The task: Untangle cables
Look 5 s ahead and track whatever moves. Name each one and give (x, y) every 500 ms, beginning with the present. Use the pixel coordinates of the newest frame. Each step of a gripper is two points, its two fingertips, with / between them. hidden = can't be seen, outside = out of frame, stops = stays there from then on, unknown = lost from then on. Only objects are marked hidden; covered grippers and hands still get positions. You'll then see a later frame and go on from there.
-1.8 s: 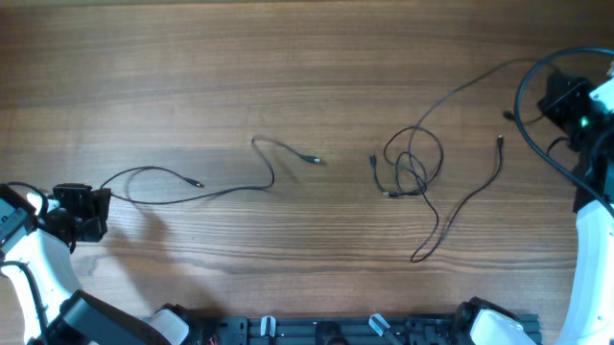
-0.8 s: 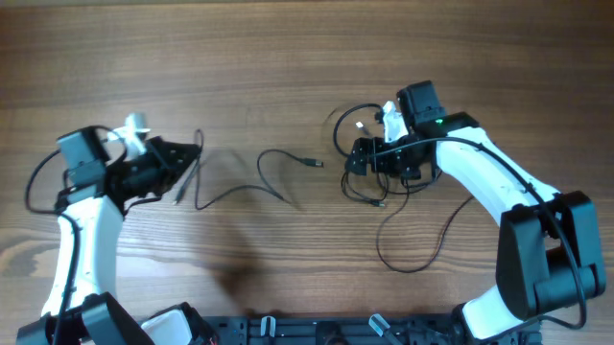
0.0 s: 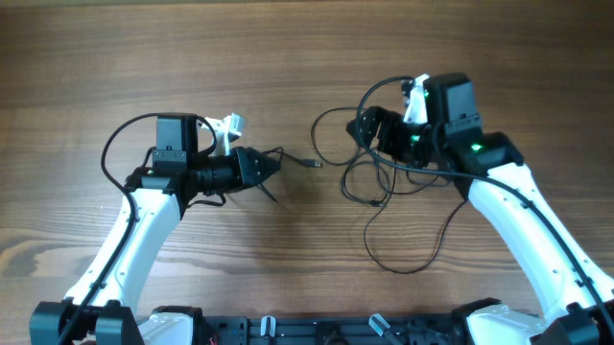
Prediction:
thick black cable: (259, 176) (269, 199) (265, 197) (265, 197) (265, 197) (265, 197) (263, 199) (256, 203) (248, 204) stops
robot's left gripper: (270, 168)/(280, 165) (259, 164)/(279, 155) (168, 146)/(189, 130) (149, 169)/(173, 141) (151, 174)/(174, 145) (150, 175)/(174, 146) (152, 180)/(176, 149) (153, 182)/(177, 151) stops
robot's right gripper: (348, 129)/(384, 144) (316, 144)/(351, 158) (262, 192)/(299, 188) (267, 202)/(307, 182) (265, 201)/(304, 180) (273, 185)/(310, 163) (271, 199)/(301, 182) (265, 213)/(289, 190) (259, 194)/(266, 185) (264, 186)/(287, 160) (261, 187)/(286, 152)

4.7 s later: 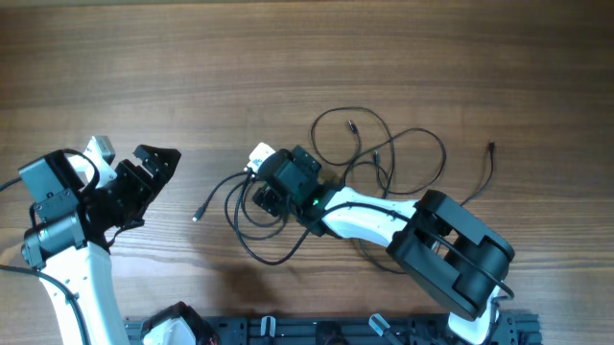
thick black cable: (248, 200) (248, 201) (247, 201) (257, 197) (350, 132) (533, 85) (583, 117) (585, 156) (585, 166) stops
robot's left gripper: (155, 185)/(178, 154) (157, 188)/(179, 156) (159, 192)/(181, 159) (162, 197)/(184, 164) stops
robot's right gripper: (262, 187)/(289, 154) (268, 179)/(292, 147) (256, 201)/(271, 178) (283, 183)/(283, 183) (320, 115)/(320, 115) (574, 60)/(575, 60) outside outside (600, 154)/outside (561, 114)/(580, 149) (409, 148)/(424, 160)

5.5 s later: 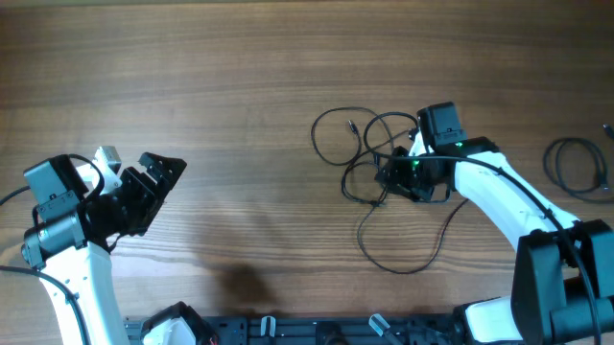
long black cable: (395, 187) (395, 187) (395, 188) (395, 188) (395, 187) (394, 187) (388, 166) (378, 132) (448, 78) (523, 67) (558, 67)
robot's right gripper: (377, 178)/(389, 186) (381, 193)/(387, 198) (384, 189)/(394, 197) (382, 188)/(388, 193) (378, 183)/(383, 188) (377, 184)/(382, 189) (376, 187)/(376, 187) (369, 107)/(369, 107) outside outside outside

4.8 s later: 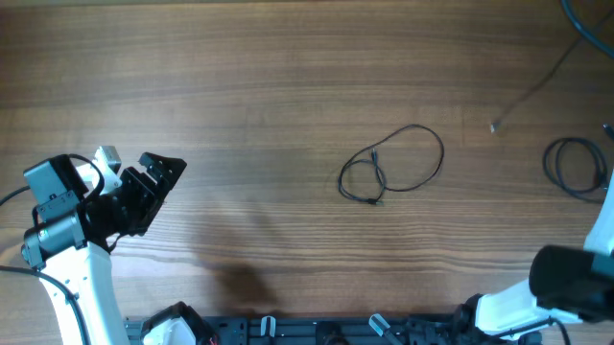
long black cable: (558, 63) (556, 73) (548, 90) (547, 92) (545, 81) (543, 68) (563, 45) (568, 54) (569, 59) stops
robot's right gripper: outside outside (549, 28)/(596, 38) (530, 58)/(569, 83) (516, 106)/(530, 133) (515, 81)/(515, 81) outside (554, 32)/(585, 62) (516, 63)/(552, 87) (423, 80)/(458, 110) (336, 143)/(381, 155)

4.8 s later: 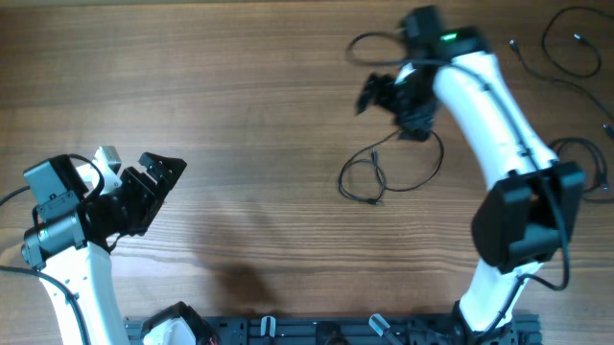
thin looped black cable: (388, 168) (381, 171) (375, 173) (380, 142) (411, 73) (431, 62) (441, 61) stops
robot's right gripper: (357, 115)/(398, 137) (345, 162)/(390, 161) (354, 180)/(381, 175) (369, 172)/(369, 172) (418, 56)/(418, 56) (441, 45)/(443, 45) (424, 62)/(468, 57) (478, 72)/(542, 82) (508, 142)/(576, 160) (506, 220)/(567, 244) (505, 220)/(565, 244)

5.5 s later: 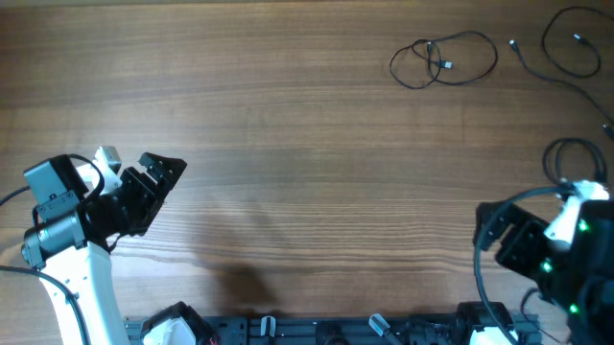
robot's right gripper: (479, 207)/(533, 234) (452, 219)/(497, 243) (453, 235)/(496, 258) (452, 242)/(494, 267) (452, 249)/(493, 276) (454, 253)/(495, 281) (456, 246)/(495, 274) (457, 234)/(497, 261) (439, 215)/(475, 238) (425, 203)/(457, 222) (424, 194)/(454, 209)

